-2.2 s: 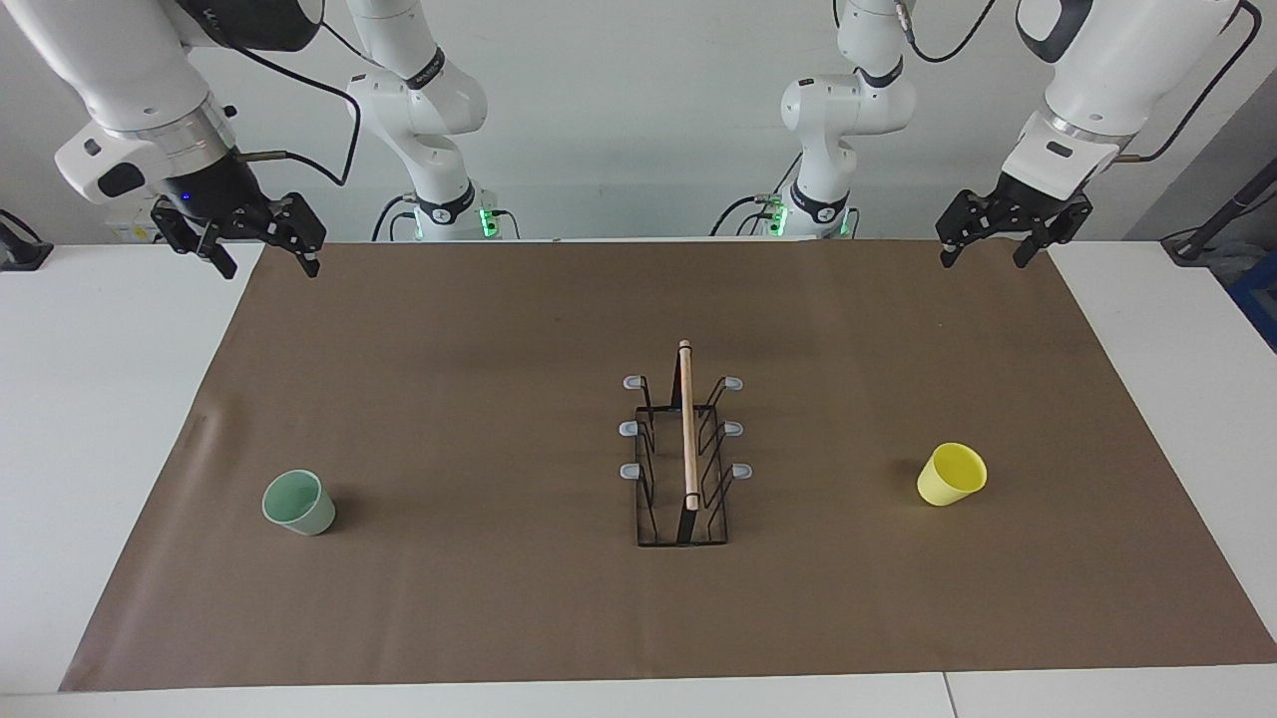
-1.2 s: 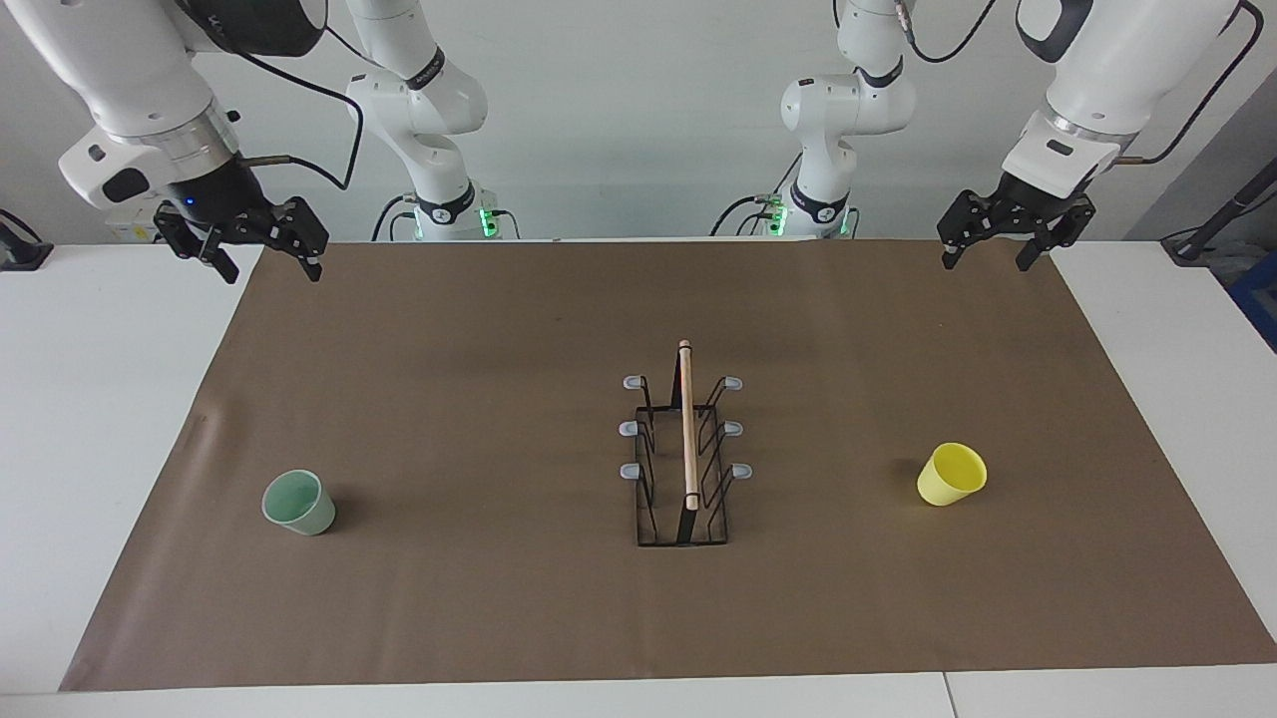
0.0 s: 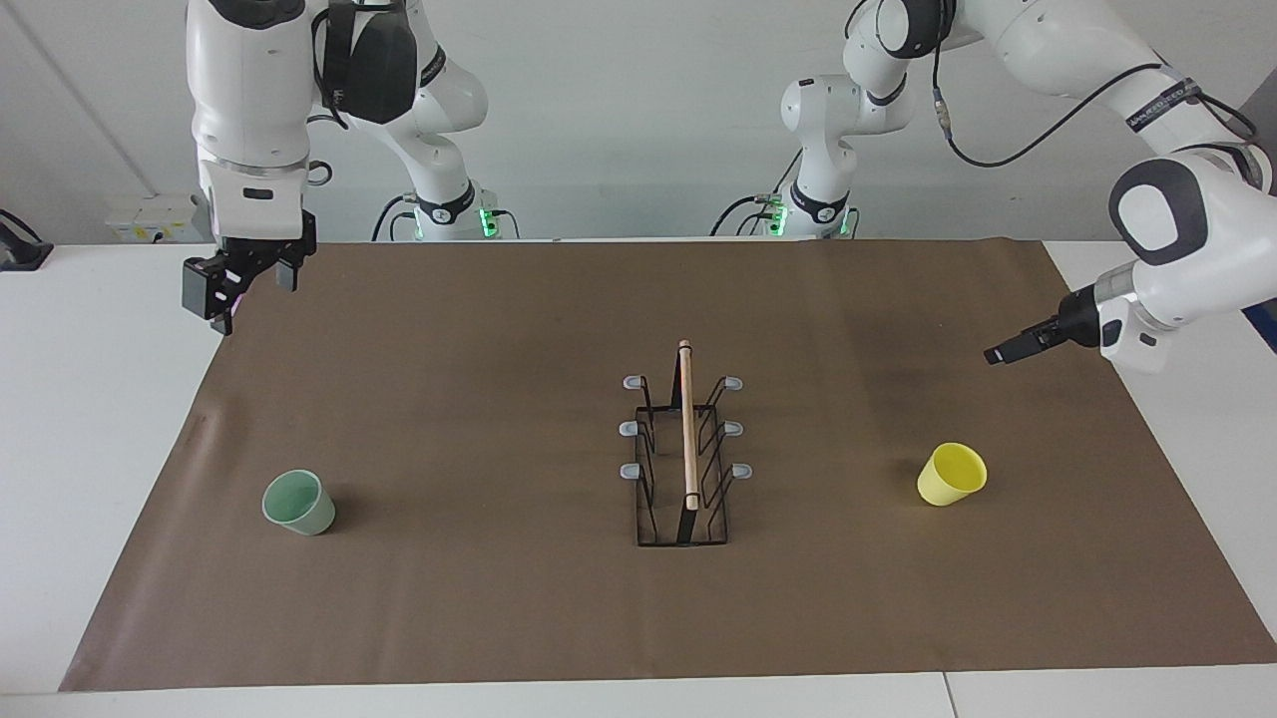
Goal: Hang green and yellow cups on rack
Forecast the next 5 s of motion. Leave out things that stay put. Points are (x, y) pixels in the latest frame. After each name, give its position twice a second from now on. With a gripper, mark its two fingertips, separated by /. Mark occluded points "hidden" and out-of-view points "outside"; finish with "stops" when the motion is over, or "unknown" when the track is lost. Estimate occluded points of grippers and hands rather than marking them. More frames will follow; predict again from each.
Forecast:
robot's left gripper: (990, 355)/(1031, 336) (1022, 409)/(1019, 367) (1048, 446)/(1014, 399) (1037, 457)/(993, 413) (1030, 470)/(979, 430) (1018, 476)/(966, 438) (1008, 482)/(955, 445) (993, 493)/(940, 457) (986, 500)/(932, 464) (981, 503)/(928, 468) (973, 506)/(919, 471)
robot's right gripper: (223, 328)/(284, 289) (255, 379)/(276, 331) (346, 446)/(330, 396) (375, 478)/(358, 433) (367, 497)/(351, 455) (351, 509)/(334, 468) (331, 516)/(312, 478) (314, 520)/(294, 483) (293, 525)/(272, 489) (279, 528)/(264, 501) (301, 531)/(285, 507)

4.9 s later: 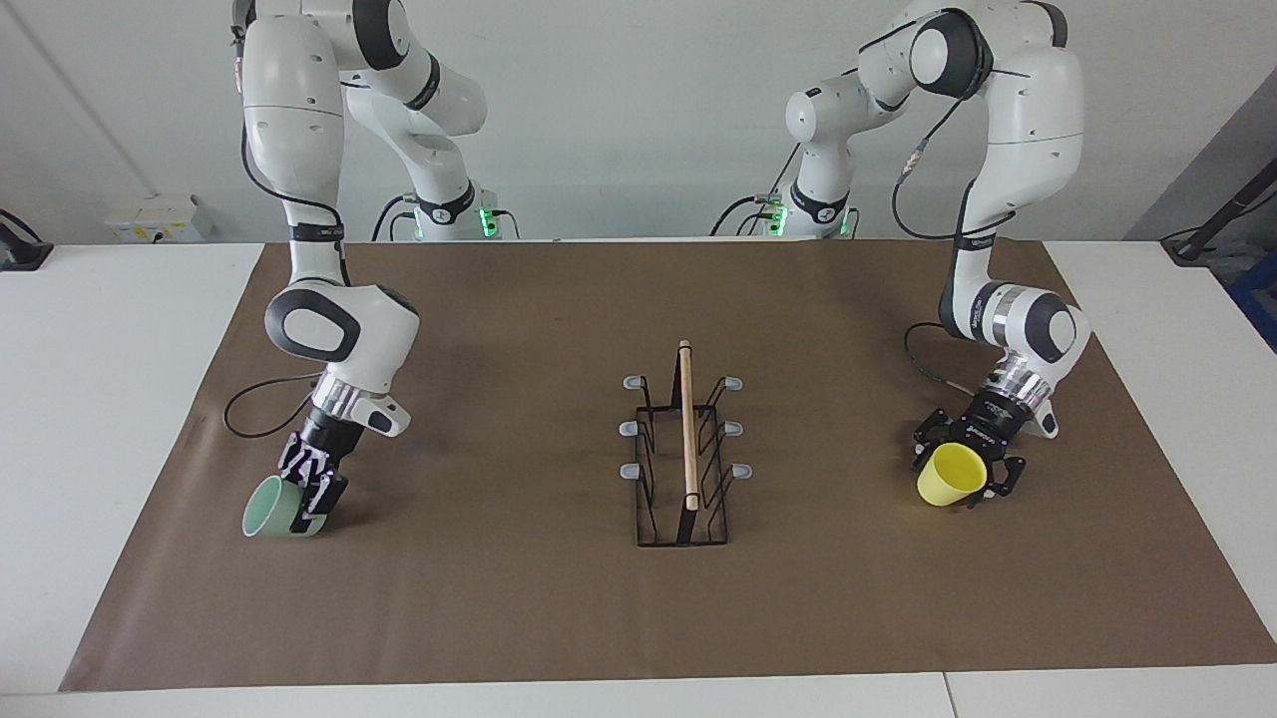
green cup: (283, 509) (291, 499) (347, 463) (378, 455) (423, 434) (489, 414) (537, 398) (585, 388) (626, 382) (638, 377) (636, 373)
yellow cup: (952, 475) (950, 475) (949, 471) (962, 463) (985, 443) (1042, 418) (1084, 397) (1113, 388) (1126, 380) (1118, 356) (1099, 337)
robot's left gripper: (973, 506)/(919, 471) (965, 509)/(913, 476) (954, 508)/(917, 485) (974, 500)/(941, 476) (994, 478)/(971, 454) (1049, 465)/(1036, 440) (1109, 428)/(1103, 402) (1120, 425)/(1123, 394) (1136, 416)/(1145, 383) (1128, 390)/(1133, 351) (1129, 355)/(1123, 313)
robot's right gripper: (299, 531)/(283, 507) (303, 517)/(299, 494) (358, 482)/(361, 461) (381, 479)/(390, 458) (431, 449)/(449, 422) (476, 434)/(504, 404) (525, 420)/(560, 387) (559, 420)/(599, 384) (629, 403)/(669, 373) stops

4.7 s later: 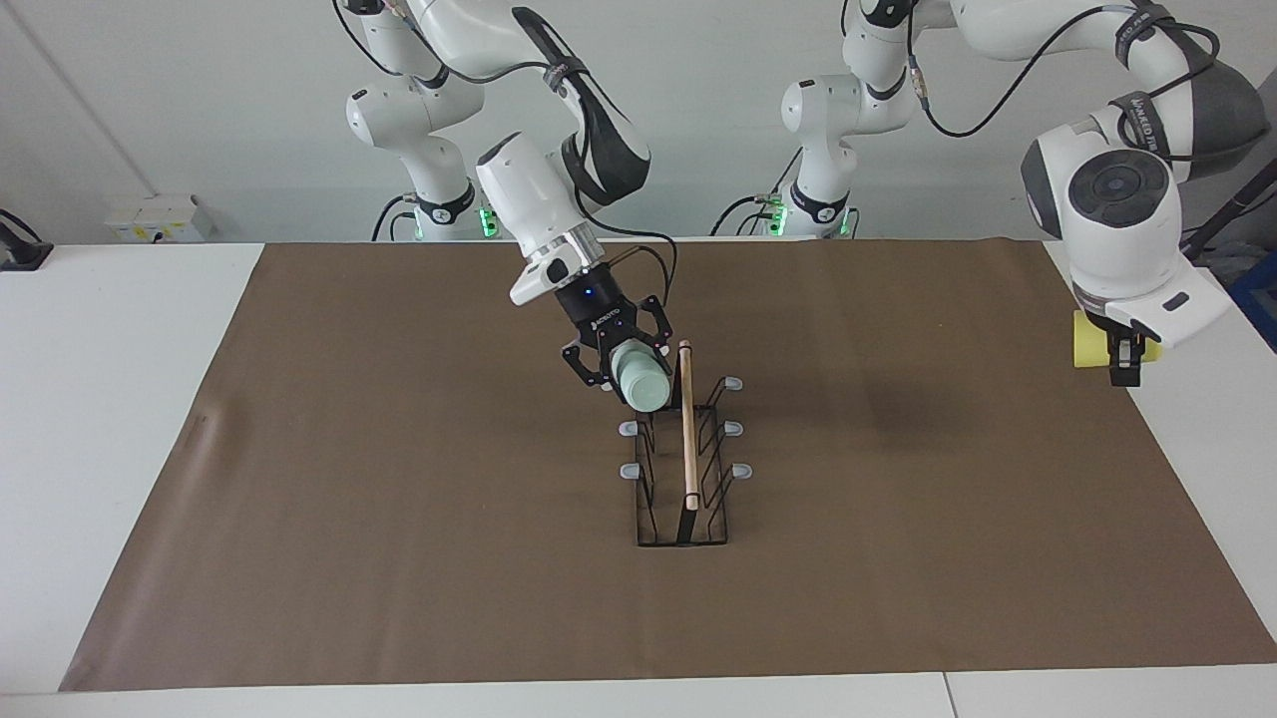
yellow cup: (1115, 341) (1088, 335) (1059, 331) (1026, 332) (982, 332) (927, 332) (883, 336) (827, 350) (793, 363) (762, 357) (753, 356)
robot's left gripper: (1131, 370)/(1132, 329) (1130, 352)/(1122, 310) (1082, 347)/(1071, 306) (1040, 352)/(1026, 312) (1022, 353)/(1008, 315) (960, 355)/(948, 318) (907, 362)/(901, 326) (838, 374)/(838, 339) (829, 394)/(825, 360) (787, 385)/(787, 351) (779, 385)/(781, 352)
robot's right gripper: (628, 401)/(667, 376) (624, 393)/(664, 370) (621, 393)/(660, 371) (613, 391)/(665, 363) (619, 388)/(673, 356) (565, 424)/(618, 382) (481, 452)/(525, 408) (438, 447)/(465, 399) (387, 417)/(403, 368) (344, 370)/(365, 322) (310, 324)/(341, 277)

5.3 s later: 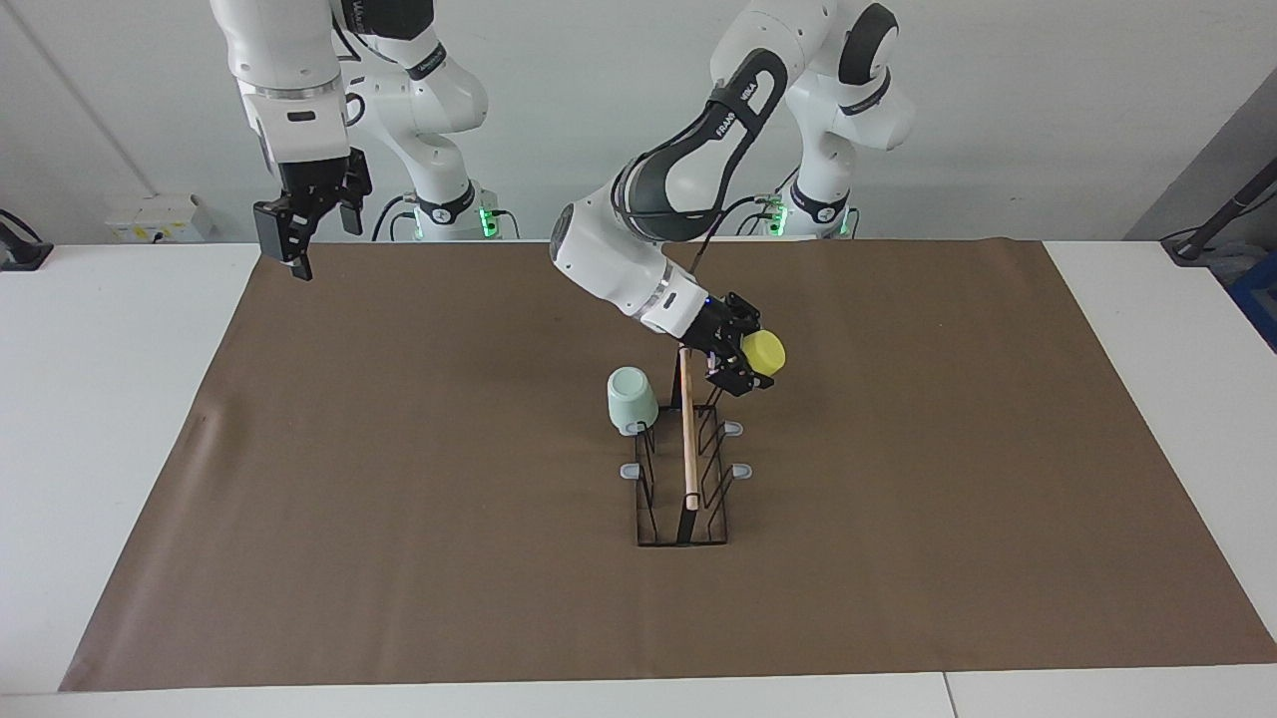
yellow cup: (750, 357) (742, 358) (733, 376) (722, 405) stops
robot's left gripper: (775, 386)/(777, 353) (761, 389)/(766, 357) (762, 394)/(766, 357) (761, 394)/(765, 346) (829, 364)/(828, 312) (939, 389)/(936, 331) (991, 419)/(1003, 363) (1005, 421)/(1046, 390) (989, 314)/(1053, 307) (955, 251)/(1023, 250) (952, 260)/(1018, 259)
robot's right gripper: (305, 277)/(351, 235) (337, 258)/(402, 225) (341, 266)/(413, 242) (335, 292)/(406, 270) (285, 293)/(362, 277) (232, 256)/(313, 245) (222, 264)/(302, 254) (249, 270)/(328, 261) (261, 269)/(340, 262) stops

